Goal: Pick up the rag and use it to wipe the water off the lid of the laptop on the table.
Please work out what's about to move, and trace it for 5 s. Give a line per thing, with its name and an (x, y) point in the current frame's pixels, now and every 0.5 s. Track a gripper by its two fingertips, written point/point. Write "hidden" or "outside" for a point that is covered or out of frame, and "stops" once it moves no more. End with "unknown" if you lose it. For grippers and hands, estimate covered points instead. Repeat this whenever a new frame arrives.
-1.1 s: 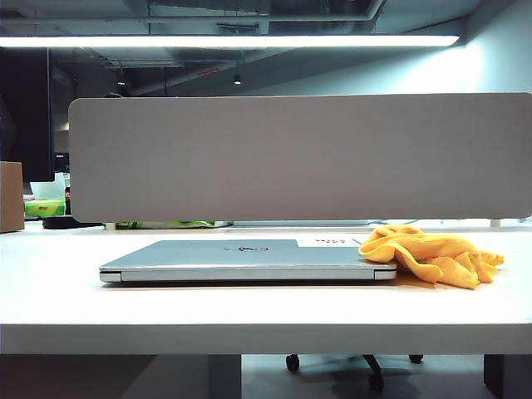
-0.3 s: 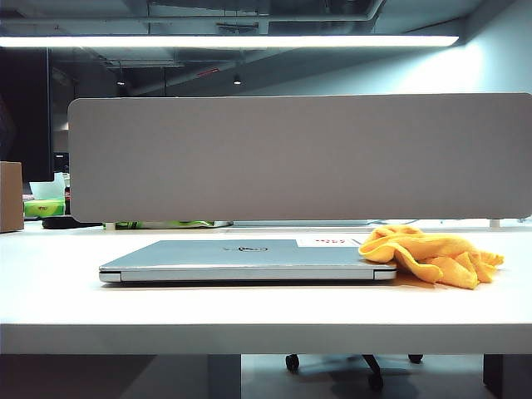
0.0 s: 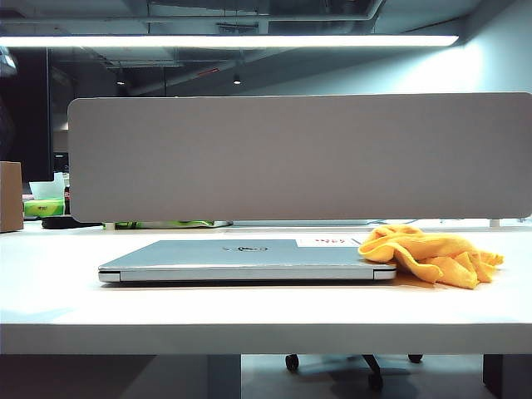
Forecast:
yellow rag: (433, 256) (433, 256) (423, 245) (382, 198) (315, 192) (231, 228) (232, 233) (350, 184) (452, 177) (468, 237) (468, 260)
robot's left gripper: (20, 68)/(20, 68) (35, 73)/(35, 73) (37, 71)/(37, 71) (37, 71)/(37, 71) (37, 71)/(37, 71) (37, 70)/(37, 70) (36, 71)/(36, 71) (32, 74)/(32, 74) (12, 83)/(12, 83) (4, 69)/(4, 69) outside
robot's right gripper: outside (404, 210)/(462, 234) (414, 239)/(432, 244) (408, 209)/(410, 210) (282, 88)/(284, 89) (245, 218)/(247, 219) (233, 247)/(235, 247) (360, 150)/(362, 150) (434, 49)/(436, 49) (440, 52)/(471, 52) outside

